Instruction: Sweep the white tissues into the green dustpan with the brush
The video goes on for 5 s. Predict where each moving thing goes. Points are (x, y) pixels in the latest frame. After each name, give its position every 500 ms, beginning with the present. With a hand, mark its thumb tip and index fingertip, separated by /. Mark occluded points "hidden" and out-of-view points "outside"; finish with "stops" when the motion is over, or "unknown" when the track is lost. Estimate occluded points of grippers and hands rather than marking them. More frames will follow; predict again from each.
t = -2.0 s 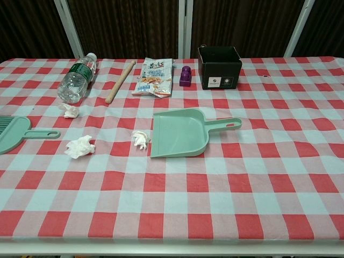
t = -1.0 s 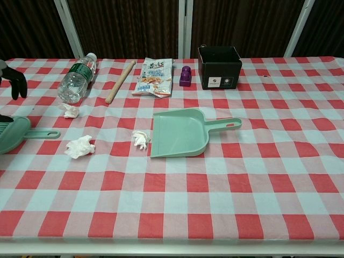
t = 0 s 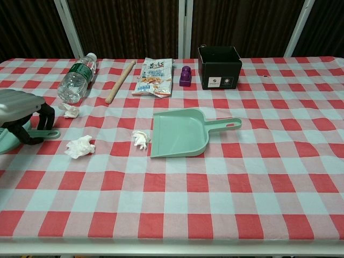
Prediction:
green hand brush: (12, 134) (18, 128) (15, 118) (11, 114) (11, 115) (12, 117) (12, 117) (13, 109) (48, 114) (83, 116) (108, 108)
green dustpan: (185, 132) (185, 132) (185, 132) (185, 132) (185, 133) (184, 138) (183, 137) (183, 124) (185, 126) (184, 127) (179, 129)
small crumpled white tissue: (69, 111) (69, 111) (69, 111) (69, 111) (69, 111) (69, 111) (69, 111) (69, 111) (69, 111) hidden (132, 117)
large crumpled white tissue: (80, 147) (80, 147) (80, 147) (80, 147) (80, 147) (80, 147) (80, 147) (80, 147) (80, 147) (82, 148) (91, 156)
left robot hand: (42, 140)/(48, 130) (53, 125)/(56, 114) (49, 109)/(51, 98) (43, 104)/(45, 94) (43, 106)/(45, 96) (44, 108)/(47, 97) (44, 108)/(47, 97) (45, 99)/(47, 88) (74, 101)/(76, 92) (107, 104)/(110, 94) (129, 90)/(131, 81)
right robot hand: outside outside (271, 110)/(263, 91) (247, 120)/(242, 105) (226, 128)/(224, 116) (225, 132)/(221, 118) (217, 128)/(216, 116) (216, 114)/(217, 102) (218, 116)/(219, 103) (217, 118)/(219, 106) (212, 120)/(213, 109)

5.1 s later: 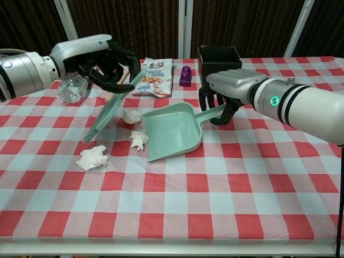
green hand brush: (112, 107) (80, 117) (102, 127) (131, 117) (117, 113) (131, 113) (151, 110) (152, 104) (133, 105) (140, 117) (157, 110)
green dustpan: (178, 130) (179, 127) (181, 127) (182, 124) (181, 126) (175, 125) (172, 124) (171, 125) (168, 129) (168, 132) (168, 132)
small crumpled white tissue: (132, 117) (129, 117) (129, 117) hidden (129, 117) hidden hidden (158, 121) (145, 124) (147, 127) hidden
large crumpled white tissue: (92, 157) (93, 157) (99, 156) (126, 148) (131, 146) (138, 146) (151, 144) (161, 143) (155, 148) (154, 150) (167, 146)
small crumpled white tissue: (139, 140) (140, 139) (140, 139) (144, 137) (142, 136) (144, 135) (152, 133) (158, 131) (149, 133) (148, 135) (164, 133)
left robot hand: (133, 88)/(135, 78) (103, 97)/(102, 88) (125, 106)/(121, 98) (153, 93)/(148, 85) (135, 88)/(131, 80) (151, 87)/(147, 79) (169, 81)/(165, 74) (168, 70)/(164, 62) (149, 72)/(144, 65) (160, 88)/(154, 80) (176, 78)/(171, 70)
right robot hand: (211, 121)/(212, 109) (211, 114)/(210, 103) (214, 114)/(213, 103) (215, 112)/(216, 101) (213, 116)/(213, 104) (207, 115)/(208, 104) (205, 114)/(206, 103) (202, 112)/(203, 100) (199, 114)/(200, 103) (199, 119)/(200, 107) (200, 119)/(198, 108)

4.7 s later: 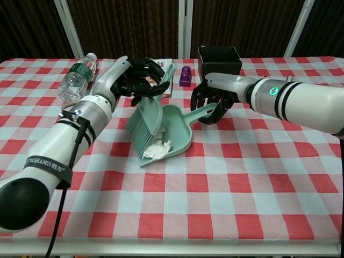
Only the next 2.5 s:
green hand brush: (149, 113) (163, 108) (162, 108) (119, 91) (86, 109) (76, 125)
large crumpled white tissue: (157, 149) (173, 144) (176, 146) stops
small crumpled white tissue: (156, 134) (169, 132) (169, 135) stops
left robot hand: (169, 84)/(163, 76) (181, 74)/(176, 67) (182, 75)/(176, 68) (142, 63)/(138, 53) (96, 87)/(100, 80) outside
right robot hand: (199, 119)/(200, 108) (200, 118)/(197, 108) (208, 115)/(200, 96) (257, 89)/(244, 65) (307, 85)/(292, 59) outside

